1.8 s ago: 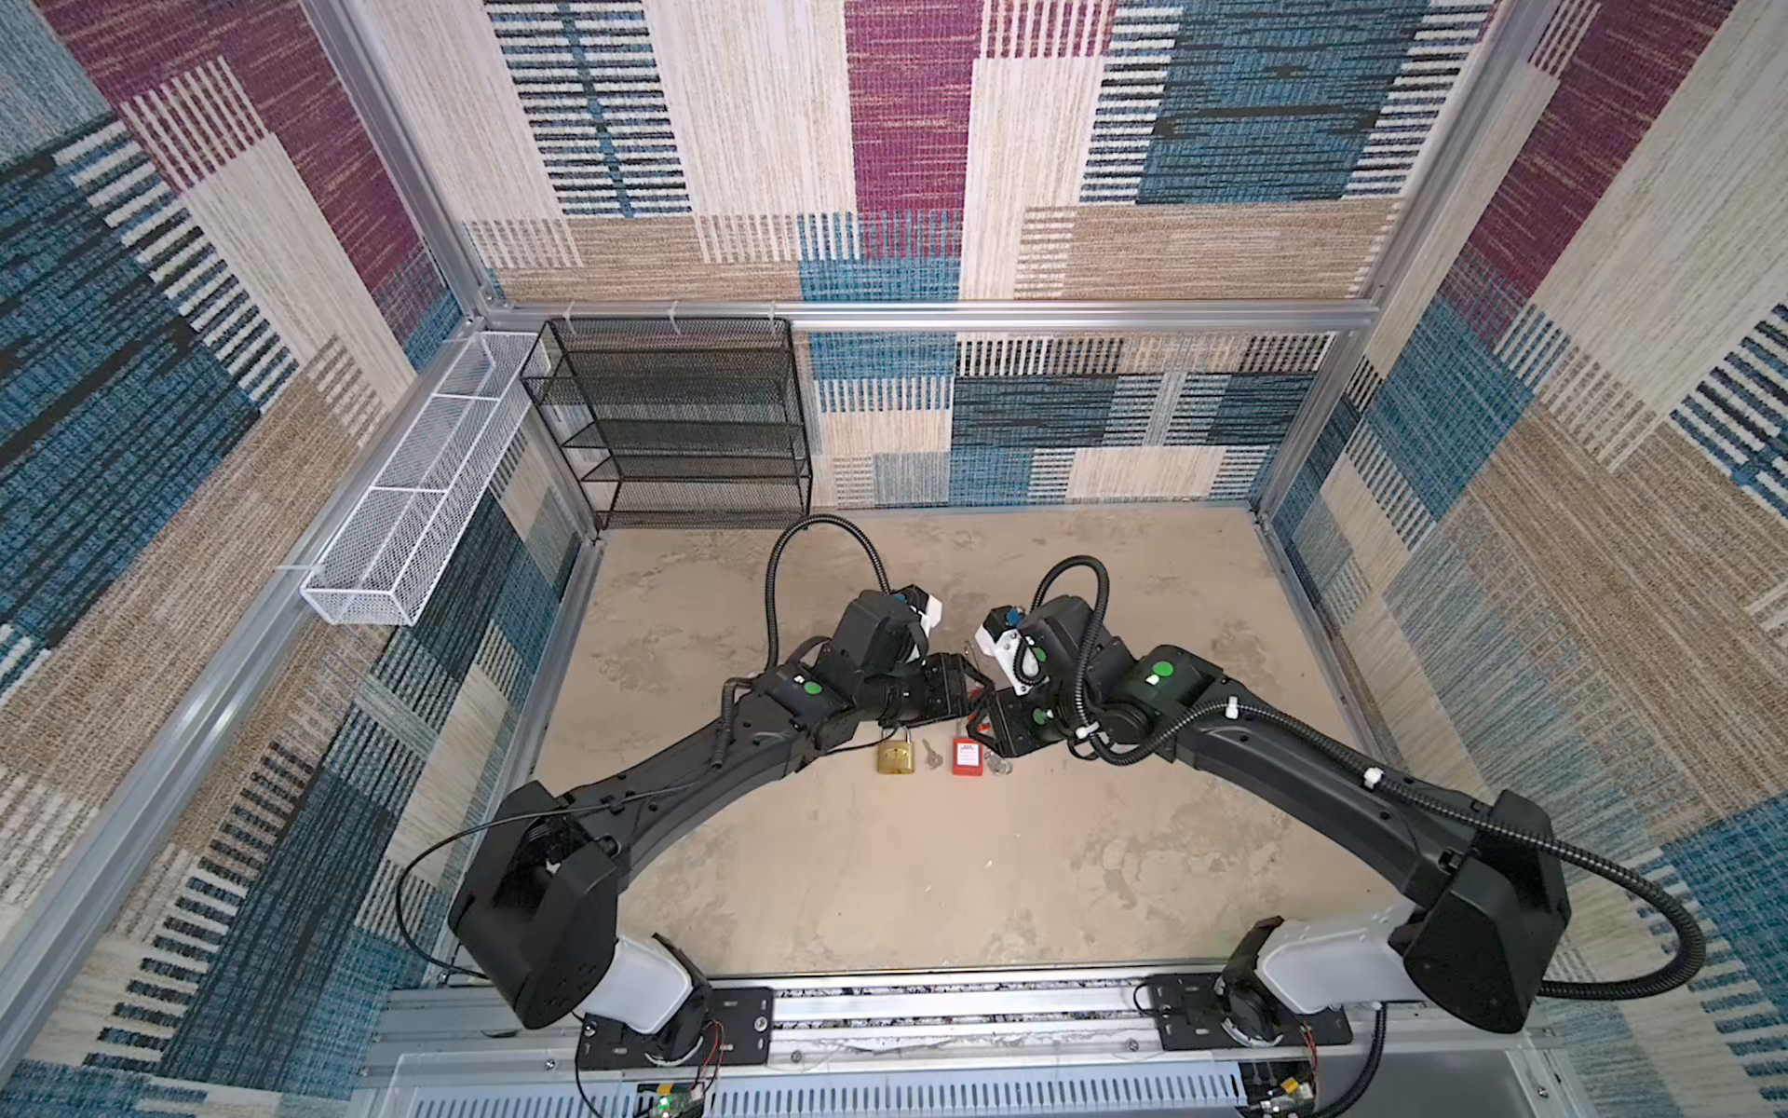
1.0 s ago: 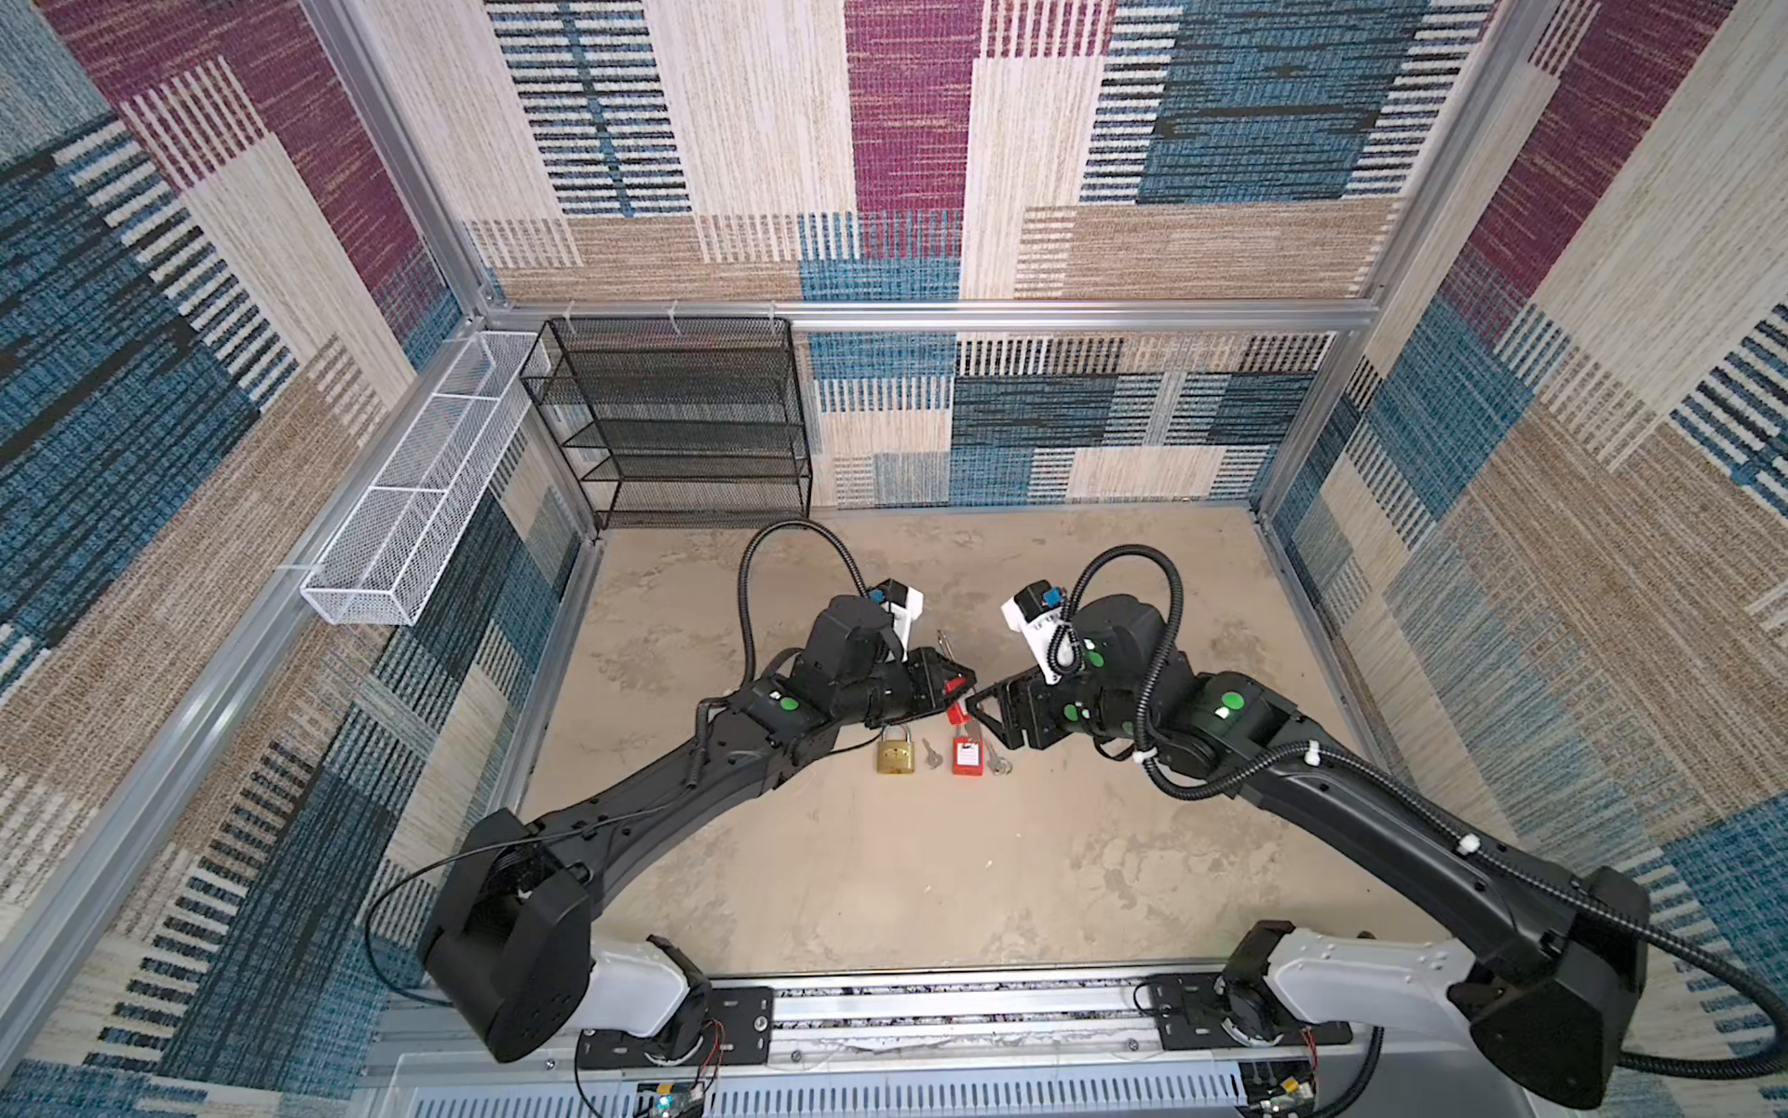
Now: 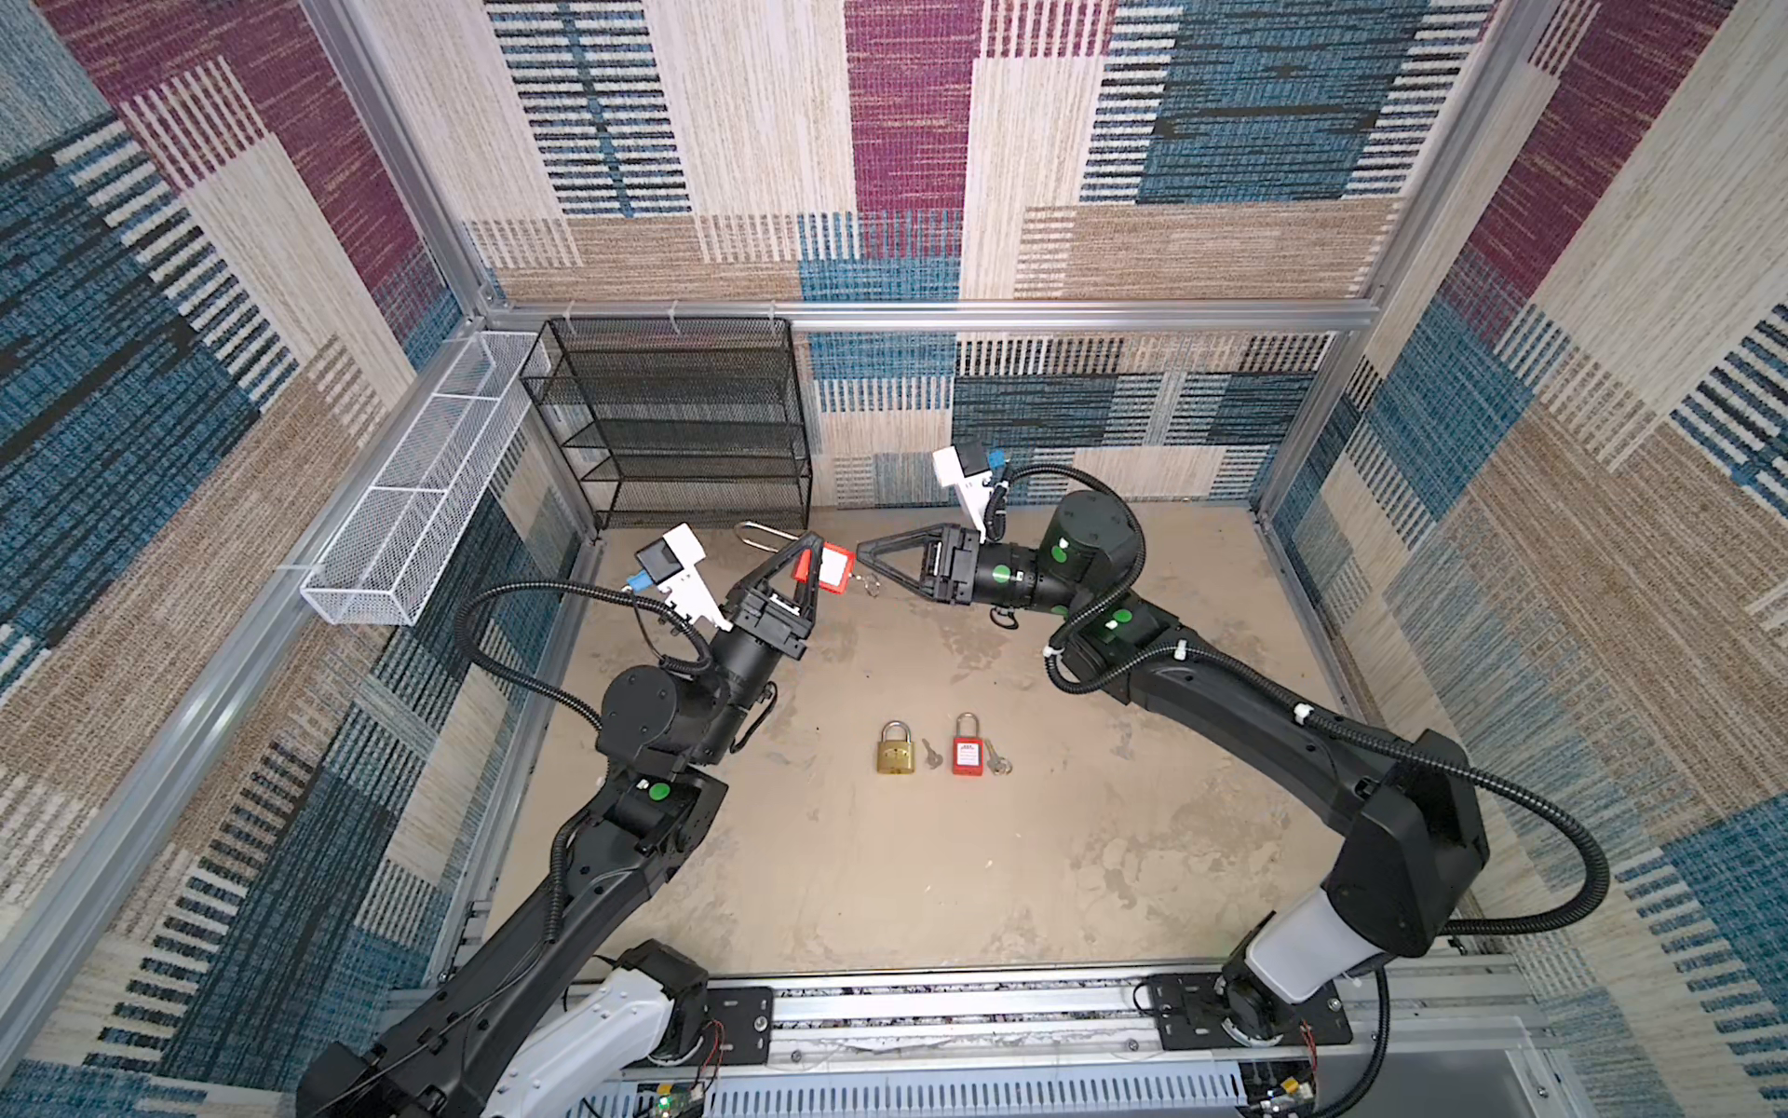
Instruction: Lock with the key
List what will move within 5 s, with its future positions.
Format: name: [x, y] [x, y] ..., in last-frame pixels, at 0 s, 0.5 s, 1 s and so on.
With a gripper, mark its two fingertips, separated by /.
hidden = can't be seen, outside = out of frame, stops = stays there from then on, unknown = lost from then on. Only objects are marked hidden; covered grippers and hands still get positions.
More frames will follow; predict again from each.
red long-shackle padlock: [807, 559] [809, 553] [810, 548] [810, 551] [819, 545] [824, 569] [827, 589] [831, 594] [832, 590] stops
small silver key: [866, 581] [867, 576] [869, 570] [869, 570] [877, 567] [882, 588] [886, 605] [890, 609] [891, 605] [887, 594] [892, 587]
robot's left gripper: [811, 538]/[816, 537] [814, 525]/[817, 525] [813, 527]/[816, 527] [814, 529]/[815, 528] [786, 562]/[792, 562] [760, 589]/[769, 586] [755, 615]/[767, 611] [778, 591]/[790, 587] [782, 578]/[784, 578] [784, 579]/[784, 579] [794, 566]/[794, 566]
robot's right gripper: [860, 550]/[864, 555] [843, 562]/[840, 566] [832, 564]/[829, 566] [830, 558]/[828, 558] [841, 552]/[840, 554] [849, 577]/[848, 579] [850, 598]/[849, 599] [853, 602]/[852, 603] [857, 599]/[856, 599] [852, 587]/[850, 587] [854, 581]/[853, 579]

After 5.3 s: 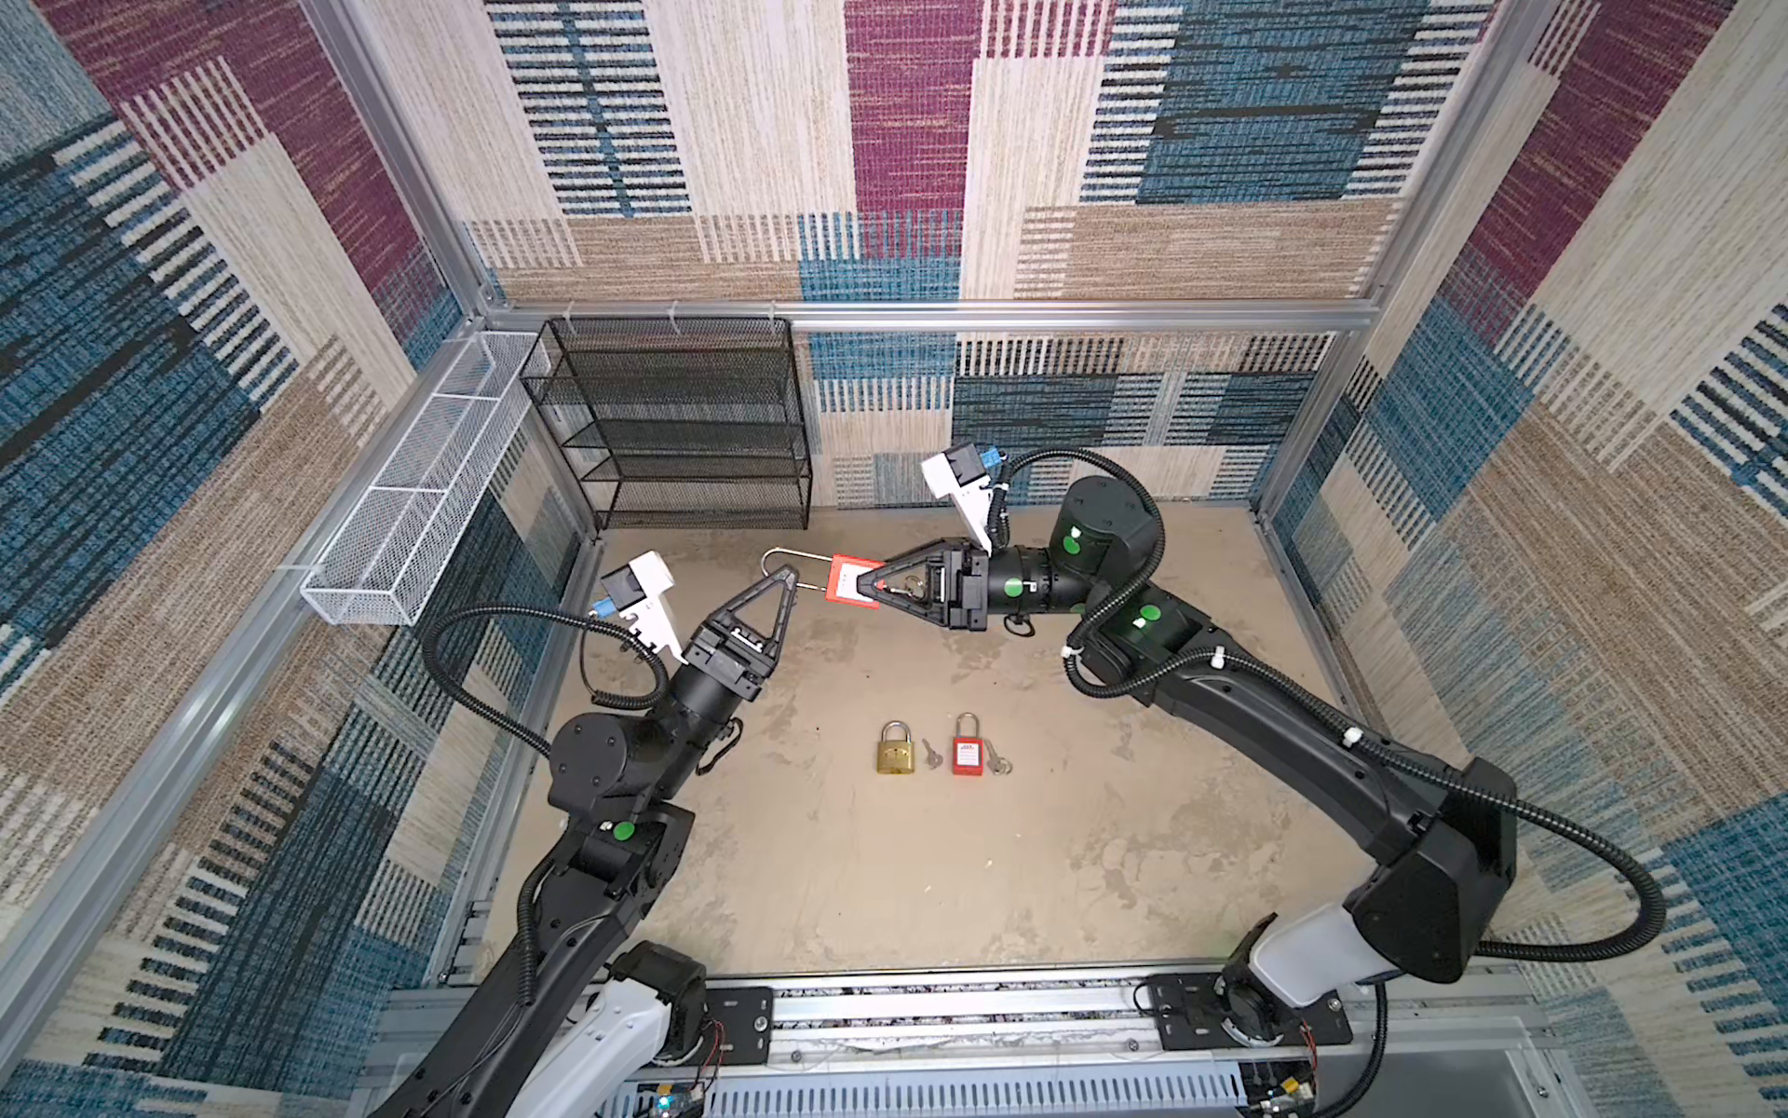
robot's left gripper: [795, 572]/[795, 572] [803, 573]/[803, 573] [810, 578]/[812, 578] [801, 589]/[805, 587] [796, 586]/[800, 585] [801, 581]/[802, 581] [806, 573]/[806, 573] [809, 575]/[809, 575] [814, 586]/[816, 585] [823, 589]/[826, 588] [835, 588]/[838, 587]
robot's right gripper: [857, 583]/[857, 580] [865, 588]/[865, 582] [867, 589]/[869, 583] [878, 591]/[878, 585] [885, 597]/[886, 591] [887, 611]/[888, 606] [881, 604]/[880, 601] [873, 599]/[873, 596] [876, 597]/[875, 594] [868, 596]/[868, 594] [848, 599]/[849, 598]

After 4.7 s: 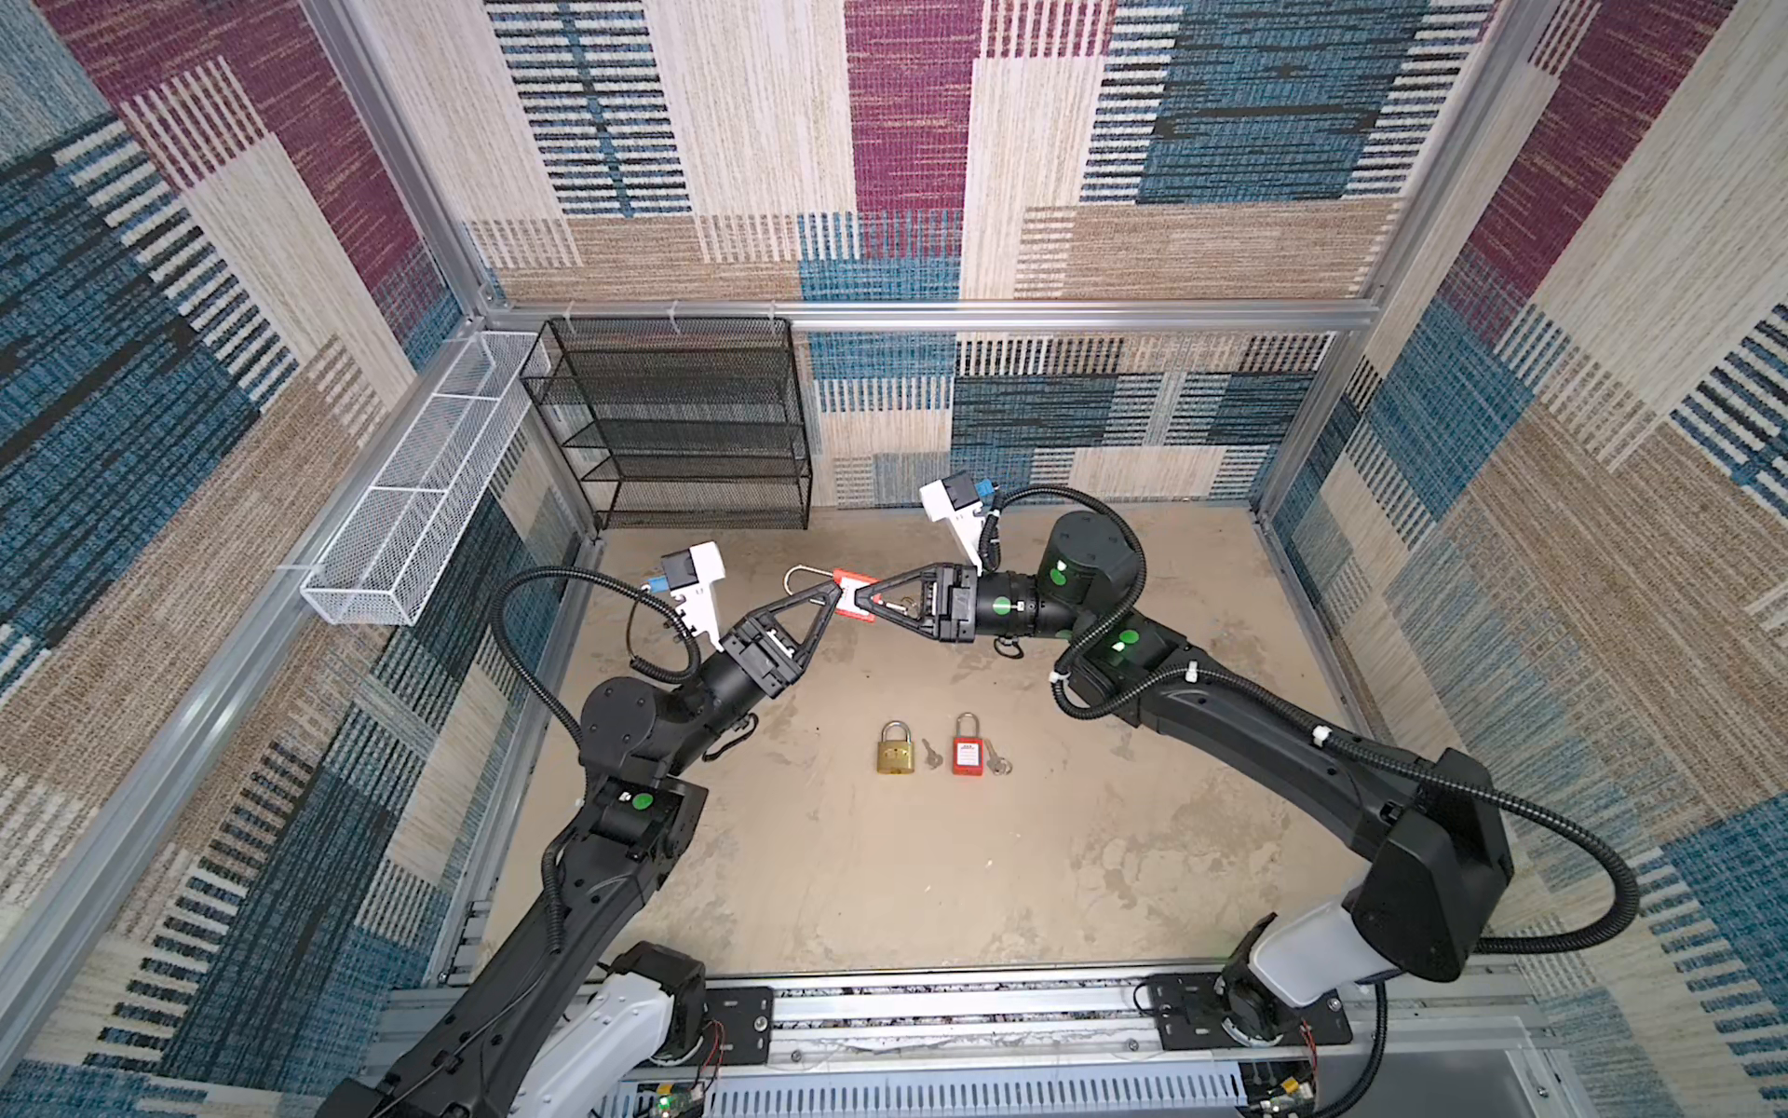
red long-shackle padlock: [838, 590] [827, 595] [827, 595] [825, 595] [826, 597] [827, 598] [828, 598] [830, 598] [834, 603] [868, 616] [909, 631]
small silver key: [891, 607] [880, 612] [880, 612] [878, 614] [877, 617] [877, 619] [878, 619] [880, 618] [885, 622] [923, 610] [969, 594]
robot's right gripper: [856, 598]/[857, 597] [843, 602]/[844, 602] [844, 603]/[844, 603] [870, 594]/[871, 593] [877, 604]/[878, 606] [877, 612]/[876, 613] [869, 624]/[868, 623] [873, 623]/[873, 623] [876, 624]/[876, 624] [891, 632]/[891, 632] [925, 623]/[926, 623]

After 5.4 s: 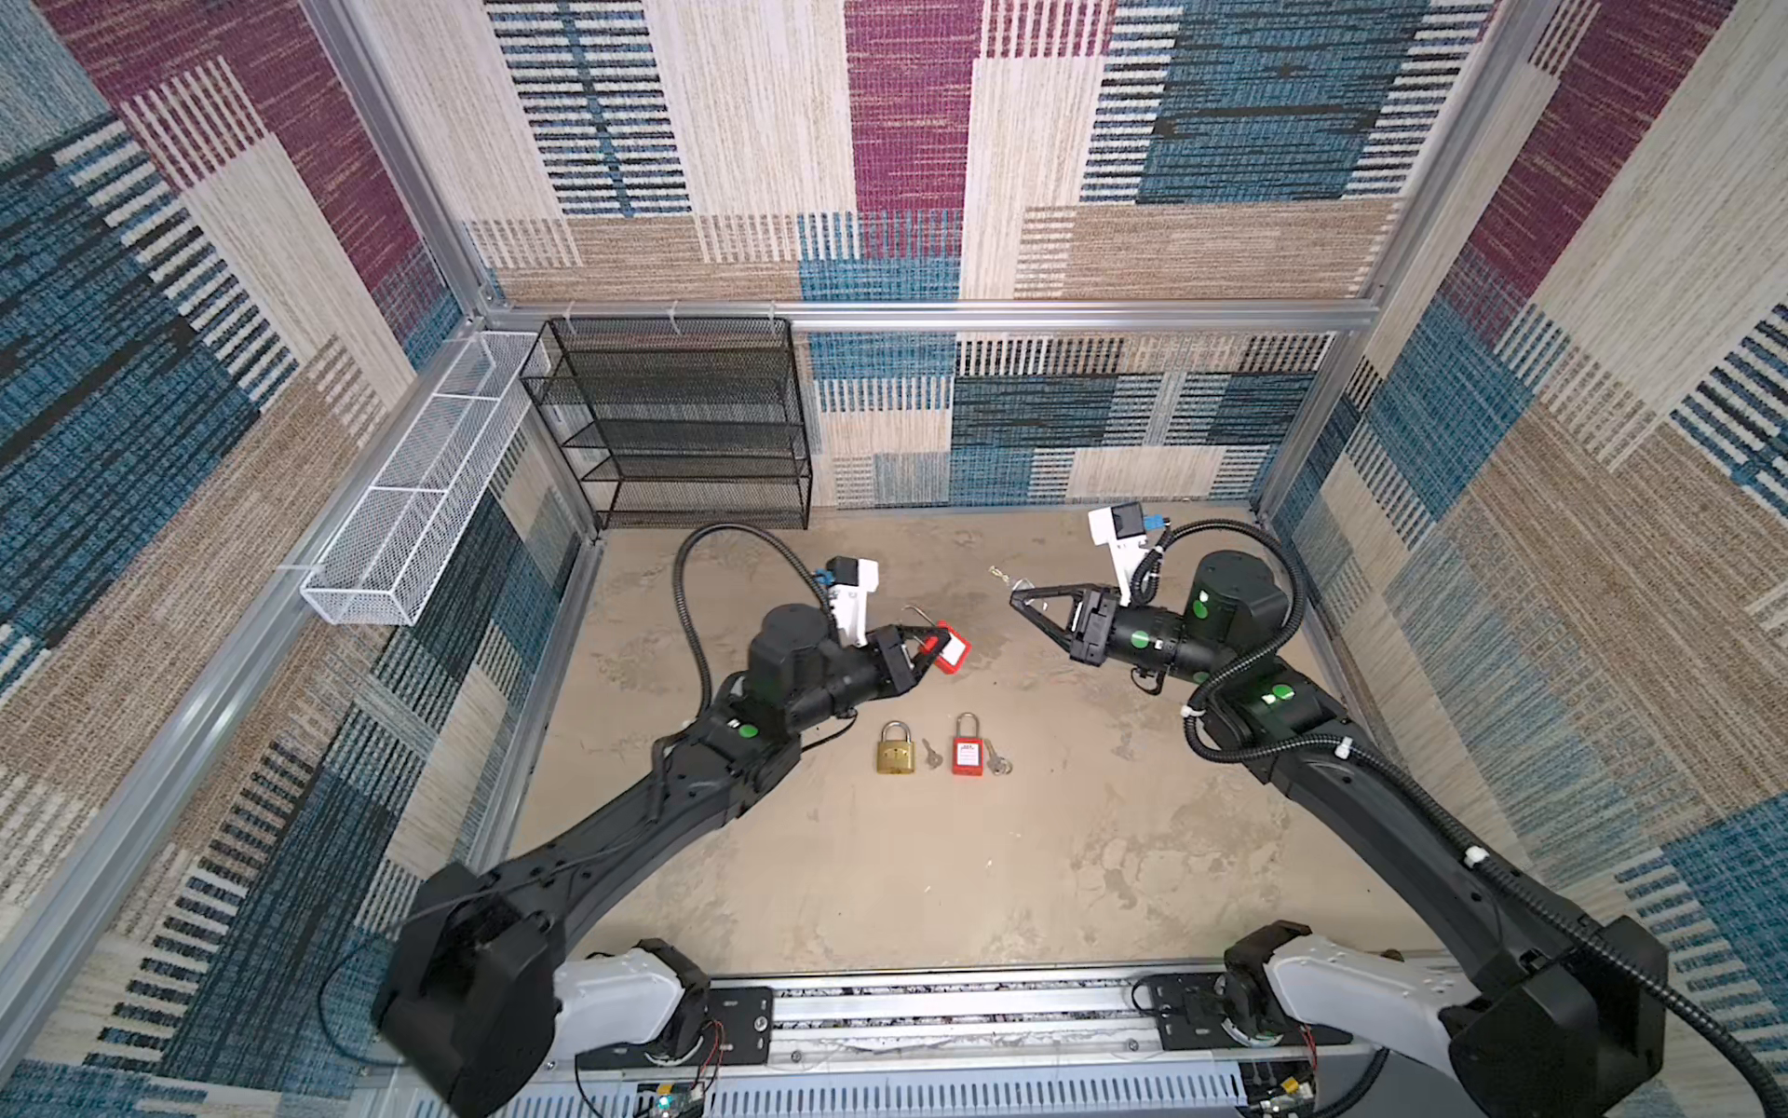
red long-shackle padlock: [942, 643] [979, 684] [1017, 725] [1038, 749] stops
small silver key: [1006, 581] [1037, 586] [1068, 590] [1087, 593] [1088, 594] [1088, 636] [1085, 730] [1069, 748] stops
robot's left gripper: [940, 637]/[948, 635] [1032, 721]/[1041, 720] [1043, 745]/[1052, 745] [1043, 747]/[1053, 746] [1026, 746]/[1054, 744] [1015, 732]/[1045, 731] [981, 697]/[1011, 696] [970, 692]/[1000, 690] [967, 693]/[997, 690] [963, 692]/[993, 689] [941, 687]/[976, 683]
robot's right gripper: [1011, 599]/[1012, 599] [1085, 598]/[1088, 598] [1087, 602]/[1089, 602] [1086, 605]/[1088, 605] [1087, 605]/[1089, 605] [1089, 613]/[1092, 614] [1088, 737]/[1091, 739] [1071, 749]/[1073, 752] [1057, 745]/[1063, 754] [1054, 734]/[1078, 768] [1070, 689]/[1109, 728]

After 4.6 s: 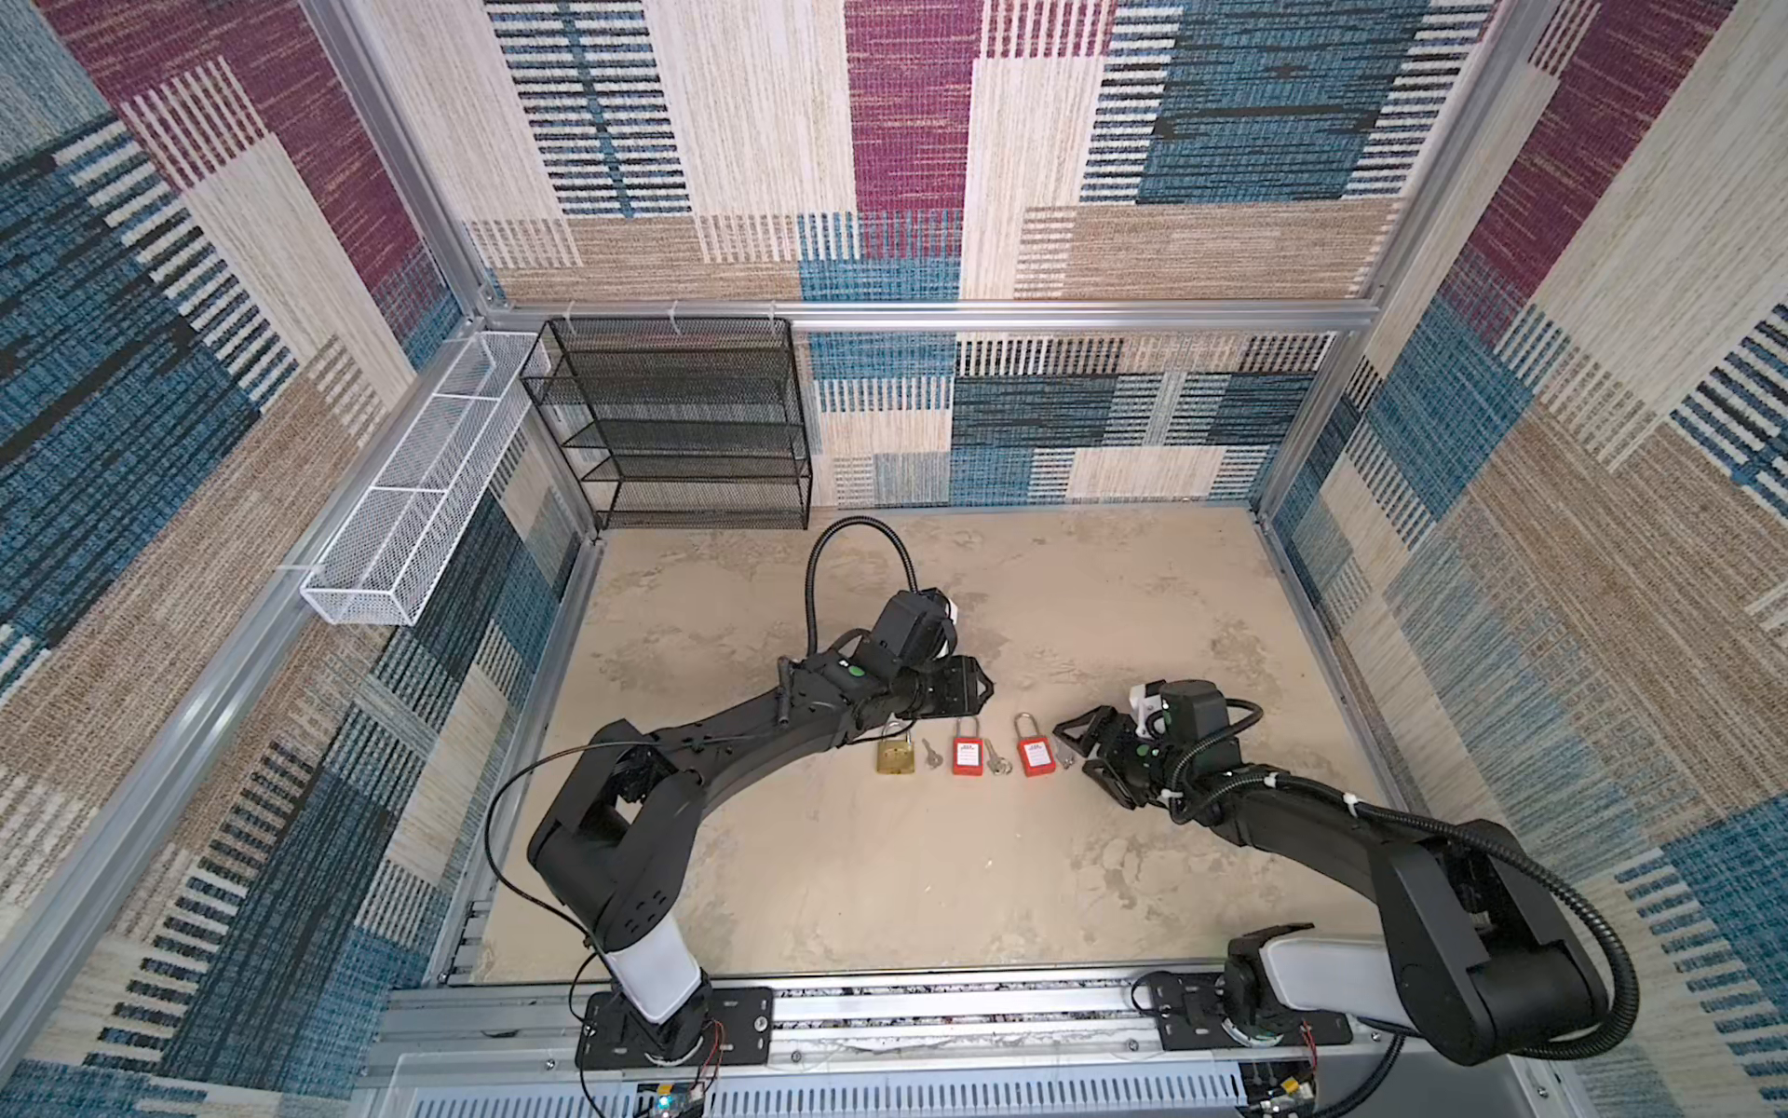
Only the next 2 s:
robot's left gripper: [962, 692]/[992, 689] [918, 683]/[975, 676] [736, 668]/[814, 664] [639, 723]/[721, 709] [637, 713]/[713, 697]
robot's right gripper: [1055, 731]/[1083, 766] [1080, 671]/[1123, 707] [1154, 660]/[1222, 679] [1174, 666]/[1249, 683] [1163, 651]/[1239, 661]

